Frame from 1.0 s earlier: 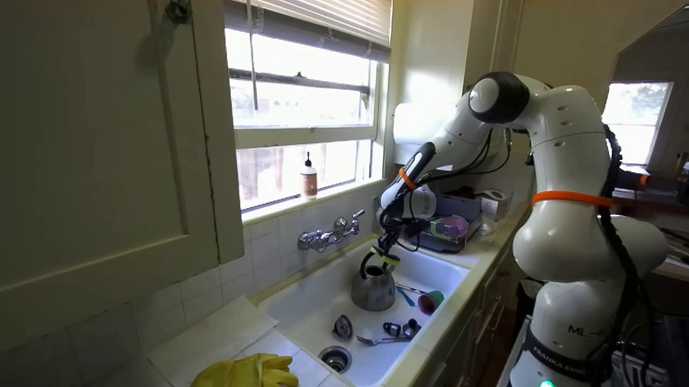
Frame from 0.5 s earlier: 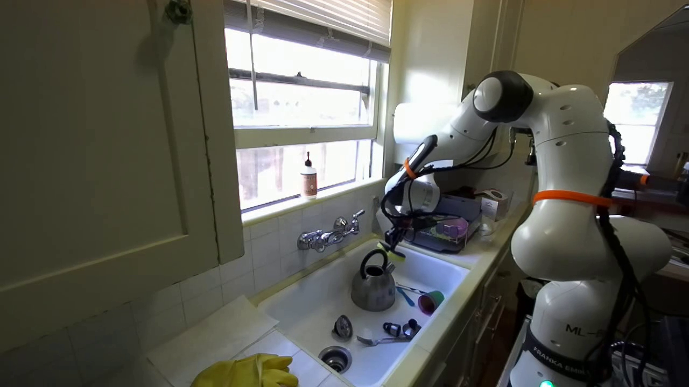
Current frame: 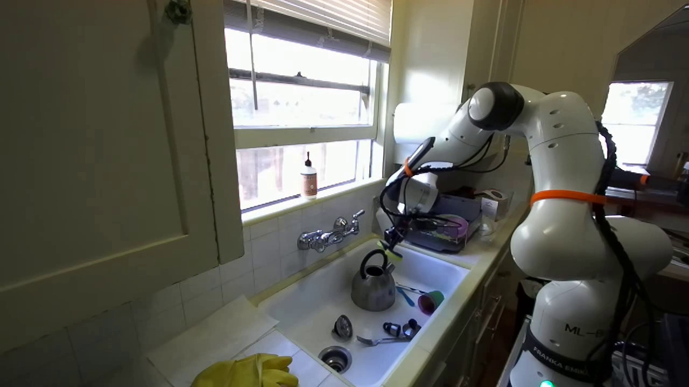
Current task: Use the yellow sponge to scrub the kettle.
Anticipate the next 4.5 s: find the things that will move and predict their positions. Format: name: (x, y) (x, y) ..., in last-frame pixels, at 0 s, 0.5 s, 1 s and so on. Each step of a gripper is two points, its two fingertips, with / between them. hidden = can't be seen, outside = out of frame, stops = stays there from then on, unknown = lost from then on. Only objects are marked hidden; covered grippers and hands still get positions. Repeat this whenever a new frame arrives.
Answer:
yellow sponge: (390, 254) (392, 258) (395, 264) (398, 268) (399, 269) (404, 273) (409, 278) (410, 288) (406, 301) (406, 301)
gripper: (390, 251)/(387, 251) (390, 255)/(388, 255) (392, 259)/(390, 259) (396, 267)/(394, 267) (398, 268)/(396, 267) (404, 270)/(401, 270) (411, 273)/(408, 273) (419, 275)/(409, 274) (426, 271)/(405, 269) (429, 260)/(412, 261)

